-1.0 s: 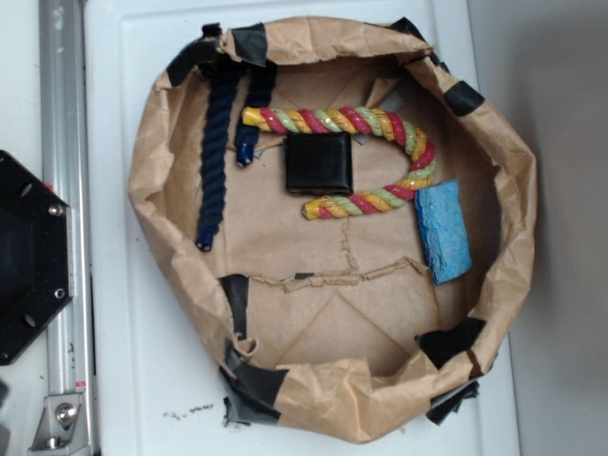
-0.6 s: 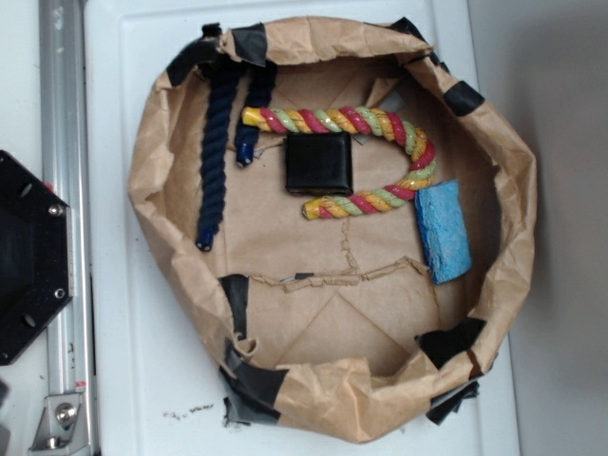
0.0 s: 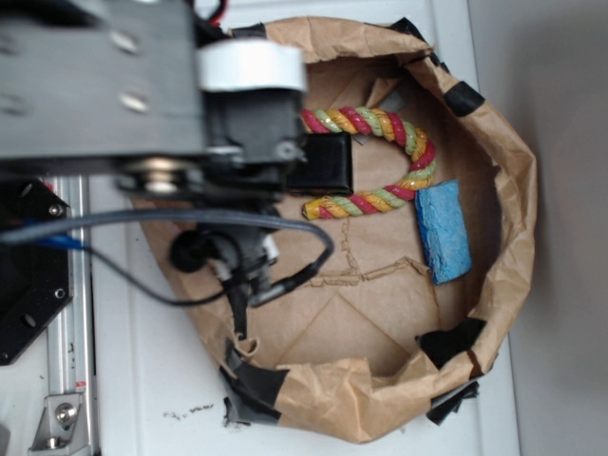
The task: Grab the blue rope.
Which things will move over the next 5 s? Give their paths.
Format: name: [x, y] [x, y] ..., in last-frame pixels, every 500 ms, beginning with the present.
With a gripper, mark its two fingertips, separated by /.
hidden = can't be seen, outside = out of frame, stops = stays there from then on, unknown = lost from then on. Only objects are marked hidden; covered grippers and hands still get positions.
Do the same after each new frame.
black square box: [318, 163] [318, 163] [318, 163] [320, 163] [328, 162] [328, 162] [328, 162] [328, 162] [328, 162] [331, 166] [333, 168]
brown paper bag: [333, 228] [333, 227] [339, 225] [345, 224] [344, 225] [348, 224] [347, 222] [345, 222] [342, 223] [337, 226] [334, 227]
black robot gripper: [228, 237]/[220, 119] [250, 211]/[250, 106] [250, 178]/[262, 95] [250, 169]/[266, 95] [276, 166]/[296, 93] [269, 153]/[270, 87] [258, 149]/[254, 85] [252, 145]/[243, 83] [250, 142]/[237, 81] [257, 196]/[242, 102] [261, 228]/[245, 114]

